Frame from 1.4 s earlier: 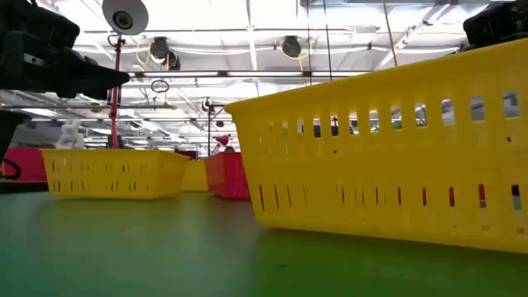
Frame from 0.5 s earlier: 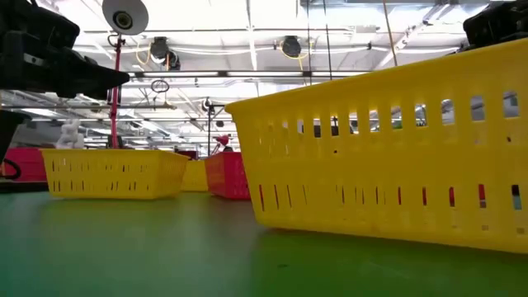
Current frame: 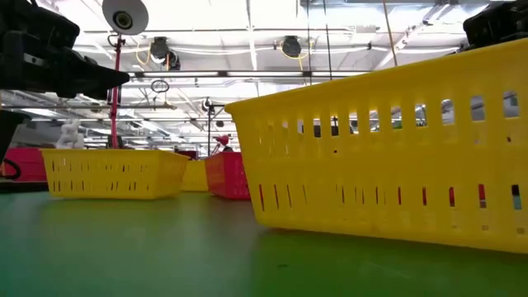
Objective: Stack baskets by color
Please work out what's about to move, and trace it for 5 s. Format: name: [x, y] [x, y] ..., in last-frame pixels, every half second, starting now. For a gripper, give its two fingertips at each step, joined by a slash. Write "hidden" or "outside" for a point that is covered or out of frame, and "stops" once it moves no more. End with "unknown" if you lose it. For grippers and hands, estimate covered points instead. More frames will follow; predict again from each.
robot's left gripper: [129, 79]/[128, 78] [129, 78]/[128, 78] [129, 78]/[128, 78] [129, 79]/[128, 78] [129, 78]/[128, 78] [129, 78]/[128, 78] [129, 78]/[128, 78] [129, 78]/[128, 78] [129, 41]/[128, 39] outside outside
robot's right gripper: [410, 84]/[410, 84] [410, 84]/[410, 84] [410, 84]/[410, 84] [411, 84]/[411, 84] [415, 35]/[415, 35] outside outside outside outside outside outside

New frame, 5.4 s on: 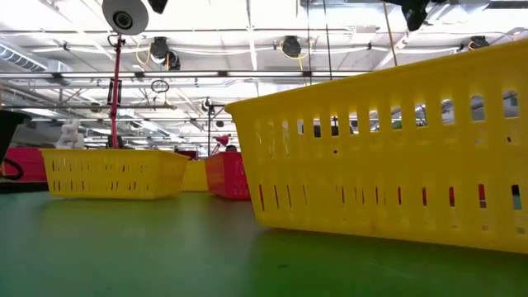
robot's left gripper: outside [205, 16]/[205, 14] [207, 12]/[206, 10] [208, 10]/[207, 8] stops
robot's right gripper: outside [354, 9]/[354, 10] [347, 25]/[347, 26] [343, 36]/[342, 37] [345, 49]/[345, 49] [343, 62]/[343, 63] [351, 103]/[351, 103] [365, 128]/[361, 125] [374, 141]/[365, 137] [382, 155]/[372, 151] [385, 161]/[374, 156]

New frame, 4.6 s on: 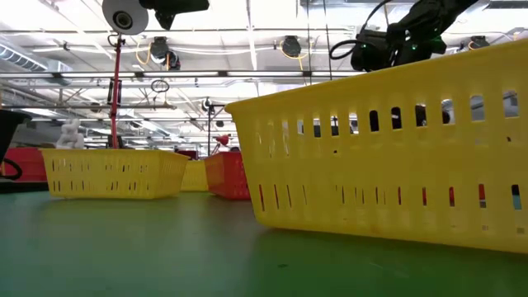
black plastic basket: hidden hidden hidden hidden hidden [348, 125] [330, 82] [309, 62] [295, 46] [291, 57] [287, 97]
robot's left gripper: [209, 6]/[208, 5] [209, 6]/[208, 5] [209, 6]/[209, 4] [209, 6]/[209, 4] [209, 6]/[209, 4] [209, 5]/[209, 3] [209, 5]/[209, 4] [206, 13]/[206, 12] [205, 15]/[204, 14] [202, 20]/[202, 18] [202, 21]/[202, 19]
robot's right gripper: [383, 155]/[372, 151] [388, 166]/[376, 162] [383, 167]/[376, 164] [380, 172]/[379, 172] [373, 158]/[373, 158] [355, 115]/[355, 115] [332, 64]/[332, 64] [308, 54]/[308, 54] [295, 36]/[295, 36] [289, 49]/[289, 49] [276, 90]/[276, 90]

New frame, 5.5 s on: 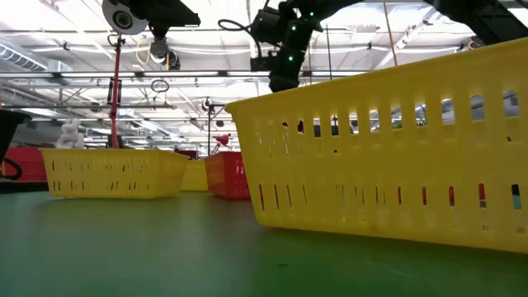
robot's left gripper: [200, 24]/[200, 23] [200, 25]/[200, 23] [200, 25]/[200, 23] [200, 25]/[200, 23] [200, 25]/[200, 23] [200, 25]/[200, 23] [197, 28]/[197, 27] [210, 15]/[209, 14] [232, 62]/[232, 61] [202, 102]/[197, 107] [182, 139]/[172, 143]
robot's right gripper: [274, 116]/[274, 116] [278, 136]/[278, 136] [279, 146]/[279, 146] [279, 149]/[279, 149] [277, 149]/[277, 147] [274, 138]/[275, 135] [289, 79]/[290, 79] [356, 52]/[353, 56] [375, 36]/[370, 41] [371, 44]/[366, 44] [369, 46]/[365, 45]

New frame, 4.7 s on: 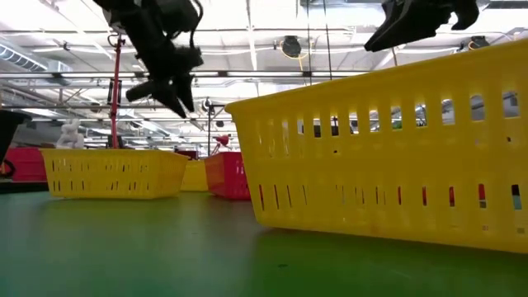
yellow plastic basket: [186, 176] [186, 176] [186, 176] [186, 175] [186, 173] [186, 171] [187, 147] [186, 106] [183, 60] [189, 35] [191, 19]
robot's left gripper: [192, 112]/[185, 118] [178, 150]/[166, 153] [182, 154]/[164, 156] [182, 165]/[168, 166] [177, 167]/[175, 168] [177, 161]/[176, 161] [175, 142]/[175, 142] [174, 100]/[174, 100] [172, 46]/[172, 46] [188, 7]/[188, 7] outside

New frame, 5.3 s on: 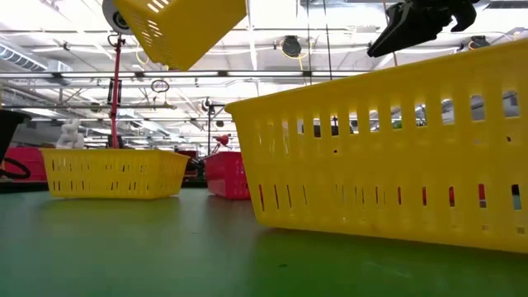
yellow plastic basket: [182, 12] [158, 42] [131, 83] [117, 106] [116, 110] [110, 117] [118, 120] [113, 148] [110, 166] stops
robot's left gripper: outside [156, 8]/[156, 8] [121, 75]/[120, 75] [107, 97]/[107, 97] [112, 98]/[111, 98] [104, 107]/[102, 108] [111, 111]/[109, 112] [108, 111]/[104, 112] [110, 110]/[103, 113] [135, 113]/[129, 115] [214, 33]/[214, 33]
robot's right gripper: [373, 51]/[369, 51] [371, 48]/[367, 47] [367, 44]/[364, 43] [367, 44]/[364, 43] [368, 44]/[364, 43] [368, 44]/[364, 43] [368, 44]/[365, 44] [370, 46]/[366, 46] [370, 46]/[366, 46] [369, 46]/[366, 46] [366, 41]/[364, 43]

